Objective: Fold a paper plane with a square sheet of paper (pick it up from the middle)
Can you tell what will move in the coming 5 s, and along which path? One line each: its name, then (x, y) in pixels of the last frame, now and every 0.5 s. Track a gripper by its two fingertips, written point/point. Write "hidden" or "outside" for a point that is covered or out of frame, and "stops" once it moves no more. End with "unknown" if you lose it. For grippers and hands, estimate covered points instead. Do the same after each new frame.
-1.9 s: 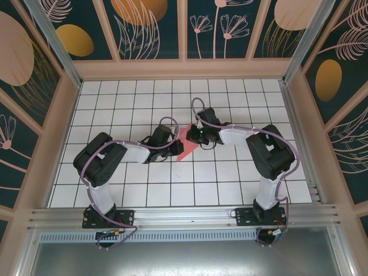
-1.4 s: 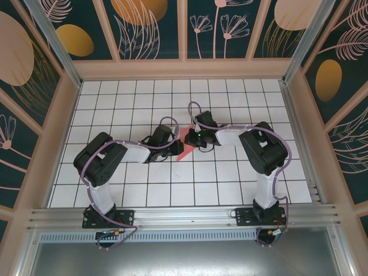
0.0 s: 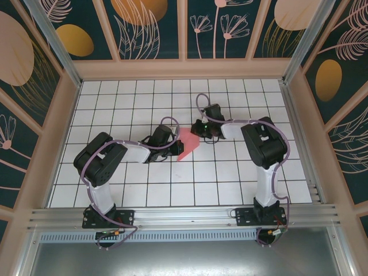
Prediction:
robot's left gripper: (182, 148)/(183, 148) (182, 148)/(183, 148) (182, 148)/(182, 148) (182, 139)/(185, 138) (184, 150)/(186, 149) (182, 154)/(184, 153) (181, 155)/(183, 155) (181, 153)/(183, 153) (179, 159)/(181, 158) stops
robot's right gripper: (192, 131)/(192, 131) (197, 122)/(197, 122) (186, 137)/(187, 137) stops

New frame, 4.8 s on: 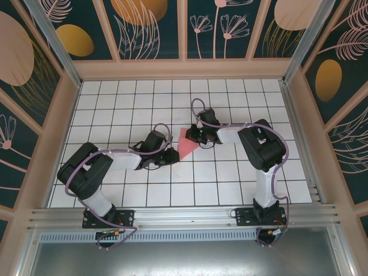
robot's right gripper: (187, 137)/(187, 137) (187, 137)/(187, 137) (187, 137)/(187, 137) (186, 137)/(187, 137) (184, 136)/(184, 136) (181, 146)/(181, 147) (181, 146)/(181, 146) (182, 147)/(183, 147) (184, 145)/(184, 145) (199, 129)/(199, 130) (184, 142)/(184, 142)

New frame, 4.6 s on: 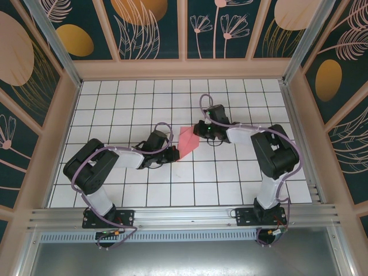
robot's left gripper: (179, 156)/(179, 156) (179, 156)/(179, 156) (179, 156)/(179, 156) (179, 156)/(179, 156) (179, 156)/(179, 156) (179, 156)/(179, 156) (178, 156)/(179, 156) (176, 161)/(176, 161) (173, 155)/(176, 155) (155, 138)/(172, 136) (155, 139)/(172, 136)
robot's right gripper: (194, 131)/(195, 131) (184, 140)/(184, 140) (204, 124)/(204, 124) (184, 132)/(184, 132) (190, 132)/(190, 132) (200, 122)/(200, 122) (181, 140)/(181, 140) (181, 141)/(181, 141) (181, 139)/(183, 139) (192, 131)/(198, 136) (188, 136)/(192, 139)

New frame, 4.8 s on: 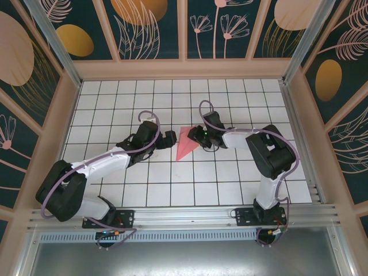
pink folded paper: (188, 141) (188, 141) (188, 141) (187, 140) (185, 139) (186, 124) (186, 119) (182, 120) (162, 119) (156, 127) (161, 133)
robot's left gripper: (154, 138)/(172, 136) (156, 139)/(174, 136) (157, 140)/(175, 137) (157, 140)/(174, 137) (158, 141)/(173, 136) (174, 135)/(181, 128) (180, 131)/(183, 126) (181, 130)/(181, 129) (158, 128)/(159, 128) (152, 137)/(158, 137) (153, 129)/(171, 127)
robot's right gripper: (190, 136)/(195, 140) (186, 134)/(191, 137) (186, 135)/(192, 139) (181, 135)/(185, 138) (183, 137)/(183, 137) (187, 118)/(187, 118) (183, 117)/(183, 117) (183, 120)/(184, 122) (198, 121)/(206, 127) (203, 124)/(213, 131) (193, 135)/(200, 139)

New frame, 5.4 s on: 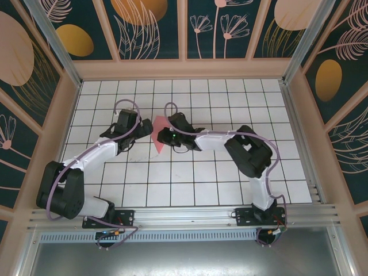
pink folded paper: (160, 133) (166, 134) (178, 137) (184, 138) stops
robot's left gripper: (129, 132)/(148, 125) (129, 136)/(147, 128) (140, 137)/(156, 130) (152, 143)/(164, 135) (164, 143)/(171, 137) (172, 142)/(177, 138) (174, 142)/(180, 138) (179, 142)/(181, 140) (181, 140)/(181, 140) stops
robot's right gripper: (159, 138)/(161, 138) (157, 142)/(159, 143) (181, 147)/(183, 147) (184, 141)/(187, 142) (188, 142)/(190, 143) (191, 144)/(193, 145) (192, 144)/(194, 145) (191, 142)/(194, 145) (186, 141)/(196, 141) (186, 151)/(195, 146) (189, 147)/(191, 146)

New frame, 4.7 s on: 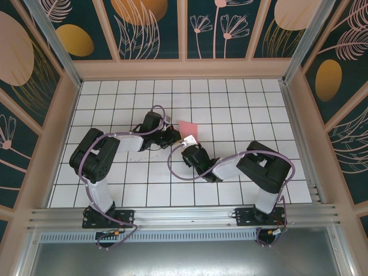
pink folded paper: (189, 136) (185, 138) (183, 138) (180, 141) stops
robot's left gripper: (182, 138)/(182, 138) (180, 137)/(182, 135) (167, 129)/(173, 124) (174, 137)/(177, 135) (177, 139)/(180, 137) (179, 143)/(181, 141) stops
robot's right gripper: (187, 150)/(194, 146) (189, 146)/(189, 146) (189, 146)/(189, 146) (185, 146)/(186, 146) (185, 149)/(185, 149) (184, 149)/(184, 149) (184, 150)/(184, 150) (183, 150)/(183, 150) (183, 150)/(184, 150) (184, 151)/(186, 151) (186, 153)/(187, 153)

